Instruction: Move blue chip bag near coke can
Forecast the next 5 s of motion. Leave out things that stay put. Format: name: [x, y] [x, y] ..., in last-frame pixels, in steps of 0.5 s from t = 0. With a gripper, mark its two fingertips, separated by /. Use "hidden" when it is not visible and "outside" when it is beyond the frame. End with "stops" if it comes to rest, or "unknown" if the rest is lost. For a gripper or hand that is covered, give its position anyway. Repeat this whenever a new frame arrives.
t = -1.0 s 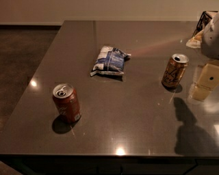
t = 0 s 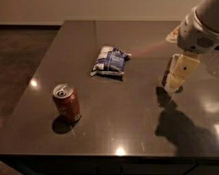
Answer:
robot gripper: [169, 90]/[167, 39] [154, 79]/[152, 34] [141, 70]/[140, 28] [130, 70]/[128, 31] [120, 72]/[118, 36] [114, 75]/[113, 41] [111, 76]/[110, 43] [109, 77]/[109, 45] [109, 75]/[109, 46] [110, 71]/[110, 54] [110, 70]/[109, 57]

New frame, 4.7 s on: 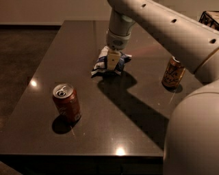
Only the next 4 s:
blue chip bag: [111, 62] [109, 63] [105, 67] [99, 75] [95, 83] [91, 90] [90, 92] [89, 94] [88, 100]
robot gripper: [110, 70]/[111, 56] [110, 70]/[109, 58] [108, 74]/[105, 62] [104, 81]/[100, 67] [101, 89]/[96, 73] [98, 96]/[92, 78] [96, 99]/[90, 80] [97, 101]/[88, 77] [100, 106]/[82, 66]

